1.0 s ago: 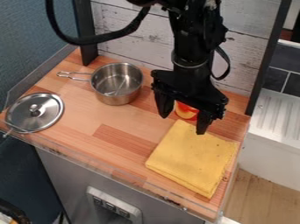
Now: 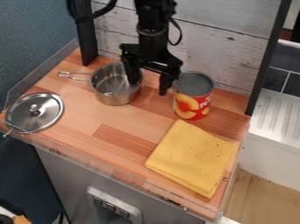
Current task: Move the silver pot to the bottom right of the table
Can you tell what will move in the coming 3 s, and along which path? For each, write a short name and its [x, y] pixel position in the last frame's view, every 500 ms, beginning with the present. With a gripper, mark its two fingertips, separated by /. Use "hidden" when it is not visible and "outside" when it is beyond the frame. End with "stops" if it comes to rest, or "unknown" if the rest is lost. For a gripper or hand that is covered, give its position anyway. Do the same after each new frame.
silver pot with wire handle: [114, 83] [114, 83] [114, 83] [111, 79] [115, 79] [116, 97] [113, 121]
red can of peaches: [193, 95] [187, 93] [182, 83] [181, 82] [185, 84] [207, 93] [211, 94]
black robot gripper: [133, 84]/[162, 94] [130, 82]/[157, 90] [125, 85]/[146, 91] [131, 84]/[139, 90] [135, 85]/[143, 91] [139, 107]/[147, 114] [135, 134]/[143, 141]

